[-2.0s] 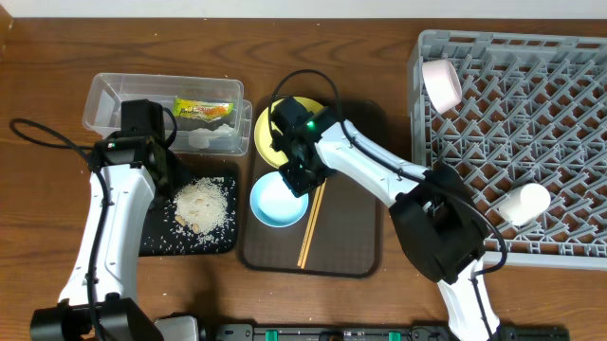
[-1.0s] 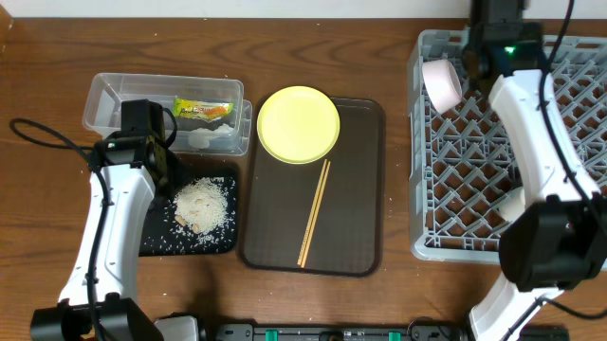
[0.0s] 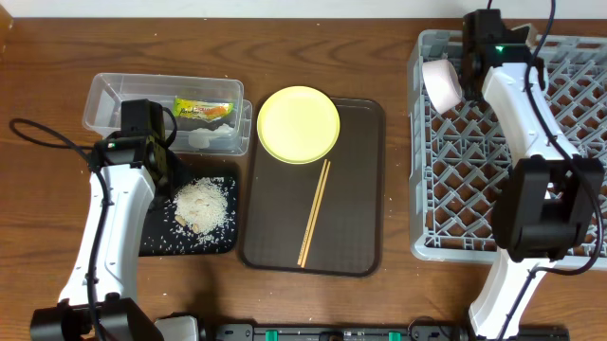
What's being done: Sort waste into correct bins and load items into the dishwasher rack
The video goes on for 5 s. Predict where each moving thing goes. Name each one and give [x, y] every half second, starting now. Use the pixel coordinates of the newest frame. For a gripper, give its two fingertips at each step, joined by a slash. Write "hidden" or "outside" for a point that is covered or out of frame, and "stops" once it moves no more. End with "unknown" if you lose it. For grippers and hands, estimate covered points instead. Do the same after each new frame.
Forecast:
wooden chopstick: [316, 214] [316, 214] [316, 214] [316, 214] [320, 215] [324, 215] [328, 216] [346, 212] [376, 196] [432, 170] [438, 173]
robot's left gripper: [152, 202]/[176, 181] [152, 202]/[177, 181] [152, 215]/[178, 194] [151, 223]/[178, 202] stops
robot's right gripper: [541, 88]/[541, 88] [482, 93]/[527, 96] [370, 111]/[407, 112] [311, 196]/[340, 192] [313, 219]/[340, 217] [315, 218]/[341, 217] [316, 221]/[339, 220] [335, 221]/[335, 221] [376, 187]/[376, 187] [440, 168]/[440, 168] [430, 165]/[449, 166]

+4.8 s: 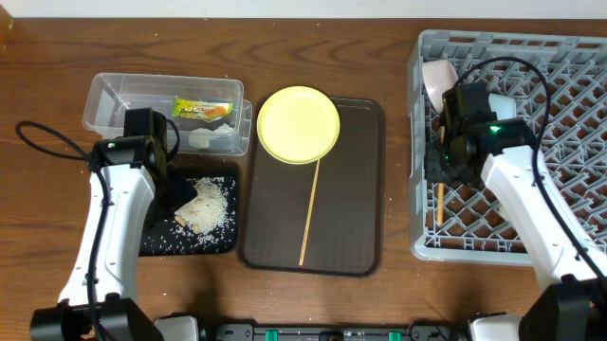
wooden chopstick: [441, 171] [433, 174] [428, 176] stops
wooden chopstick: [310, 212] [310, 212] [310, 212] [319, 214] [334, 210] [380, 183] [432, 152] [435, 174] [433, 184] stops
robot's right gripper: [438, 169]/[446, 170] [411, 140]/[431, 140] [323, 175]/[348, 171] [304, 223]/[321, 221] [335, 221]/[335, 221] [373, 180]/[373, 180] [437, 161]/[437, 161] [429, 160]/[454, 160] [374, 100]/[405, 97] [336, 114]/[365, 113] [337, 127]/[342, 127]

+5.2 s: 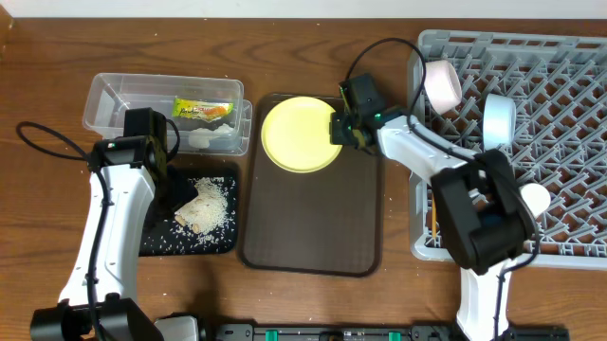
yellow plate: [302, 134] [365, 118] [470, 131] [505, 140] [482, 150] [476, 151] stops
robot's left gripper: [155, 222]/[181, 202] [156, 222]/[182, 201] [156, 222]/[182, 201] [156, 222]/[182, 201] [156, 222]/[182, 201] [156, 223]/[182, 202] [183, 217]/[225, 203] [189, 240]/[235, 231] [185, 225]/[236, 218] [178, 228]/[229, 222] [177, 228]/[229, 222]
robot's right gripper: [343, 128]/[343, 128] [416, 106]/[416, 106] [540, 123]/[540, 123] [553, 124]/[553, 124] [509, 126]/[529, 125] [457, 135]/[507, 145] [428, 165]/[480, 174] [420, 183]/[470, 191] [431, 224]/[481, 226] [434, 234]/[484, 235] [447, 225]/[502, 225]

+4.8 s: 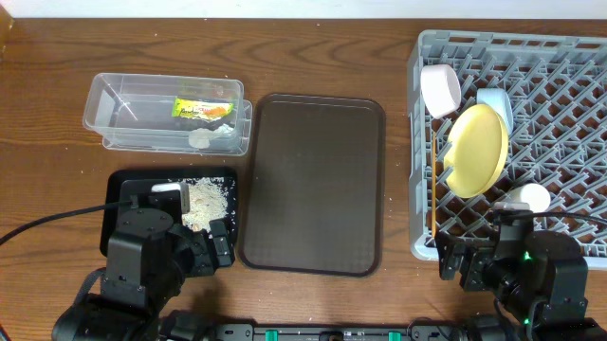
robot's left gripper: [177, 228]/[229, 222] [178, 228]/[229, 222] [177, 228]/[230, 222] [178, 229]/[230, 222] [177, 229]/[230, 222] [177, 229]/[229, 223] [169, 220]/[219, 214] [171, 198]/[217, 192] stops
robot's right gripper: [438, 234]/[490, 235] [453, 212]/[510, 208] [444, 189]/[499, 183] [429, 198]/[478, 191] stops

